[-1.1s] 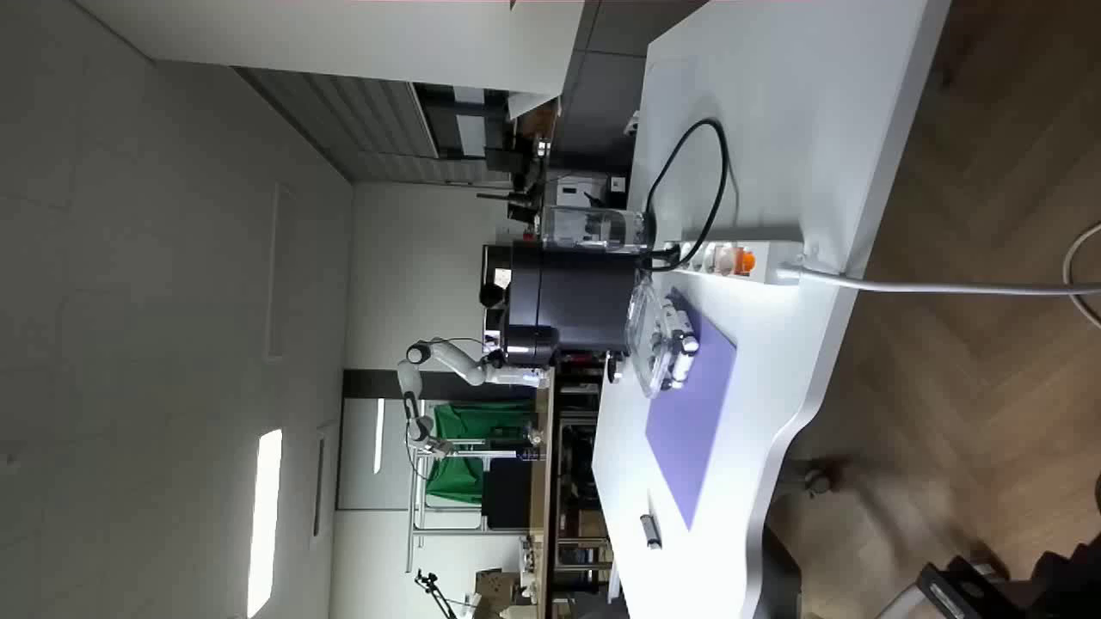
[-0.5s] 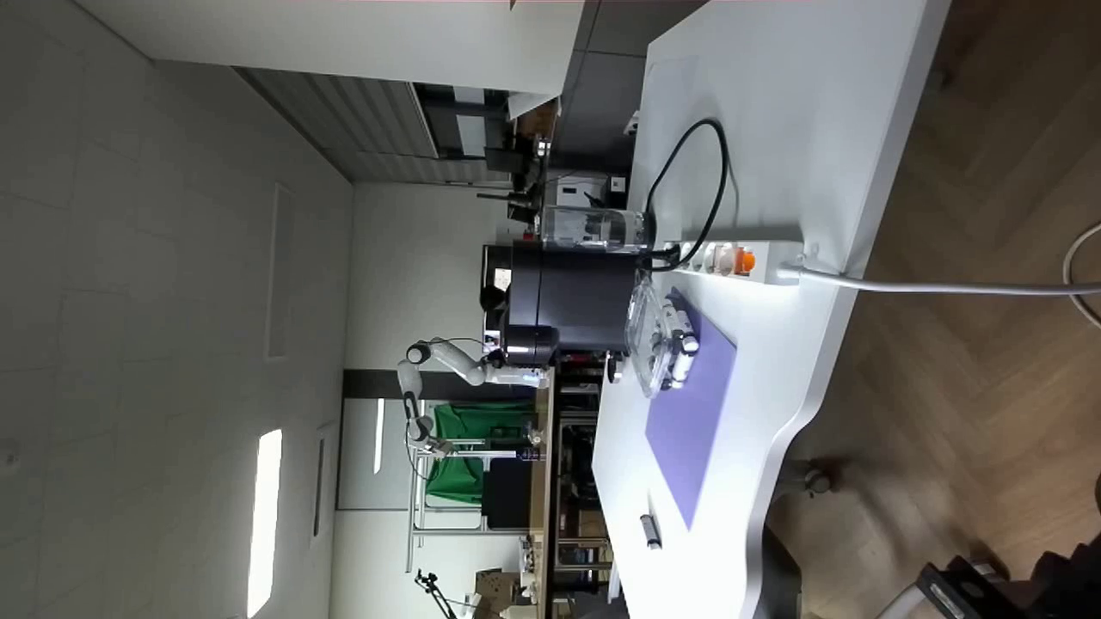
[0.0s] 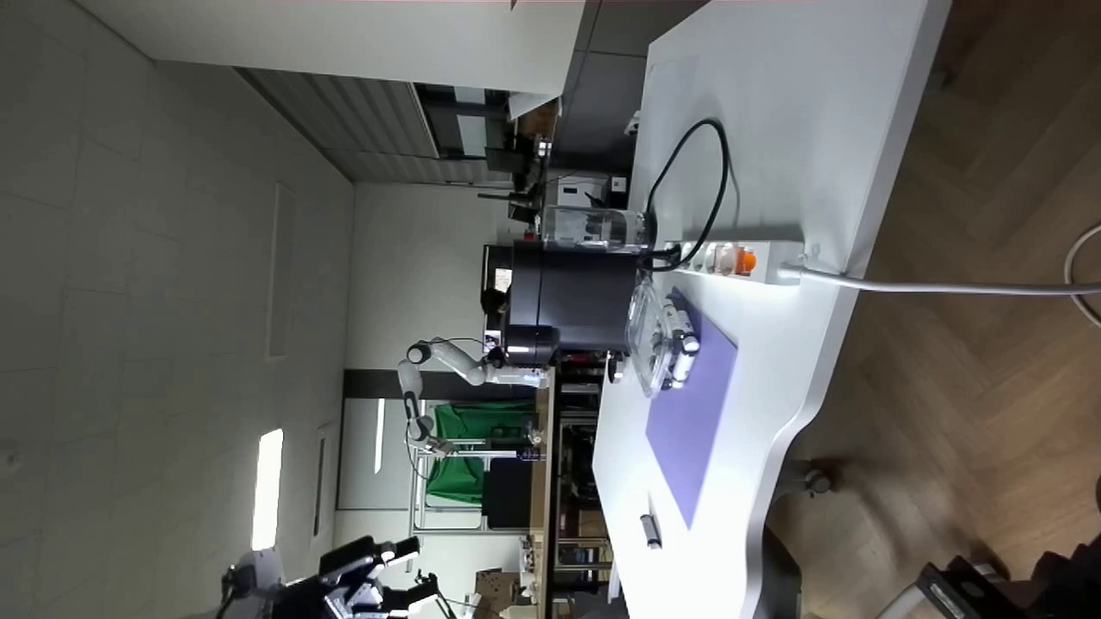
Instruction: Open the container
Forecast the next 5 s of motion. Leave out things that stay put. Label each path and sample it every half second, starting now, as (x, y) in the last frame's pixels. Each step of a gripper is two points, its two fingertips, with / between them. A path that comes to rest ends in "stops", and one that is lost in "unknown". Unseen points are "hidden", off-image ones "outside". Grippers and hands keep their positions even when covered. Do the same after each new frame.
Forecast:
gripper: (418, 542)/(436, 583) (497, 443)/(499, 499) (498, 385)/(493, 440) (499, 382)/(494, 437) (501, 373)/(496, 428) (526, 301)/(520, 355) (558, 263)/(553, 312) (585, 249)/(577, 296) (616, 247)/(603, 294) (634, 260)/(618, 305) (643, 266)/(627, 310)

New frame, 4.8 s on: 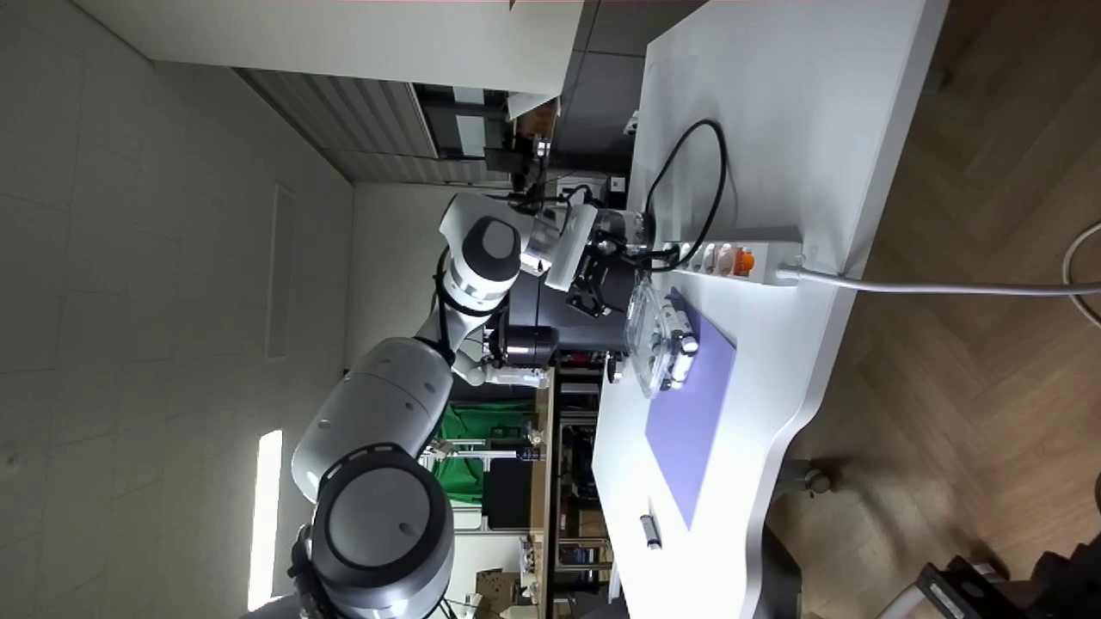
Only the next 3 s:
clear plastic container lid: (649, 339) (649, 339) (631, 349) (612, 360) (599, 372) (625, 387) (643, 399)
gripper: (641, 264)/(625, 309) (642, 266)/(626, 310) (635, 285)/(610, 327) (614, 312)/(579, 347) (550, 364)/(516, 393) (546, 410)/(514, 440) (518, 374)/(490, 410)

